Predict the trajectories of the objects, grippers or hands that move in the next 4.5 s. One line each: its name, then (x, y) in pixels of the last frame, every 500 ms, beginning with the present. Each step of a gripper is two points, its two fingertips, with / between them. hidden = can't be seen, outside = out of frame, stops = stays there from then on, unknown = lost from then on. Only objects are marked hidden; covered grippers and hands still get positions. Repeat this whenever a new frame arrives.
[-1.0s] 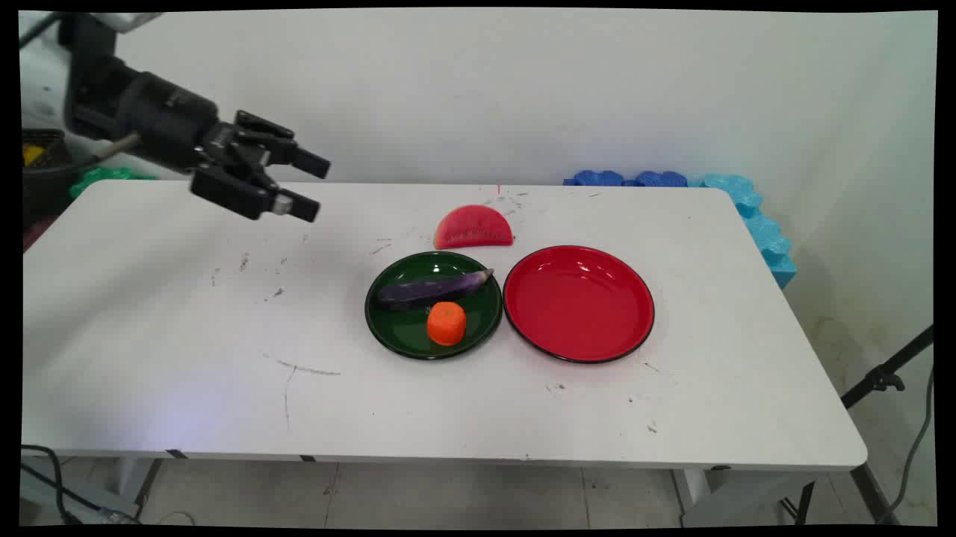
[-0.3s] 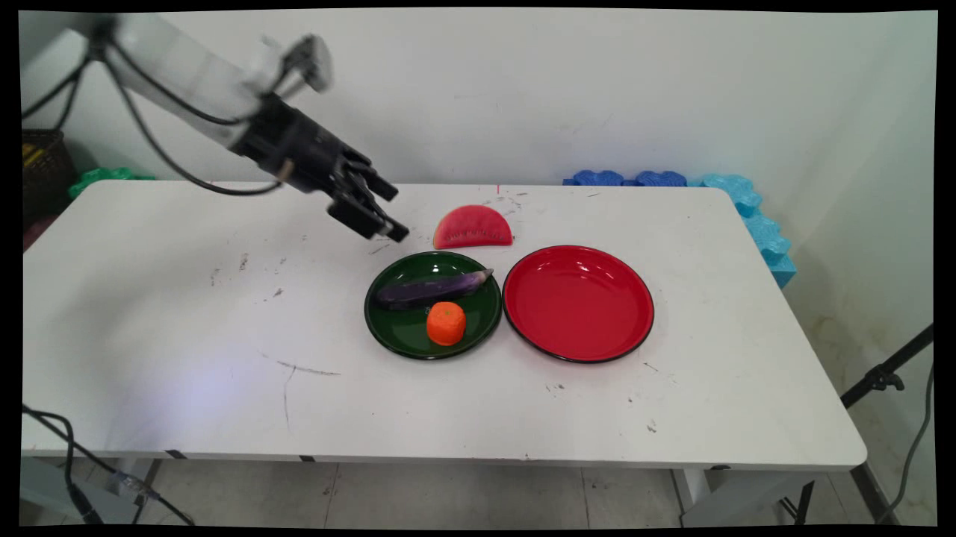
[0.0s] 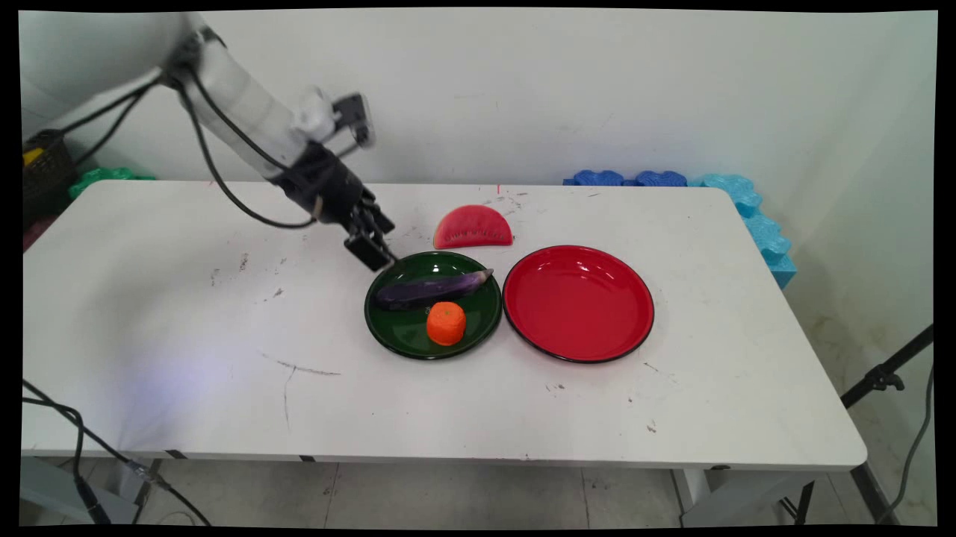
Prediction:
purple eggplant: (433, 291) (433, 291) (433, 291) (435, 290) (449, 263) (483, 233) (512, 263) (522, 303) (530, 344) (537, 385)
black robot gripper: (391, 268)/(391, 228) (398, 300)/(398, 258) (406, 309)/(408, 272) (412, 302)/(411, 280) (424, 275)/(422, 259) (454, 245)/(455, 229) (483, 276)/(483, 258) (496, 317)/(497, 297) (507, 359)/(508, 338) (518, 401)/(519, 378)

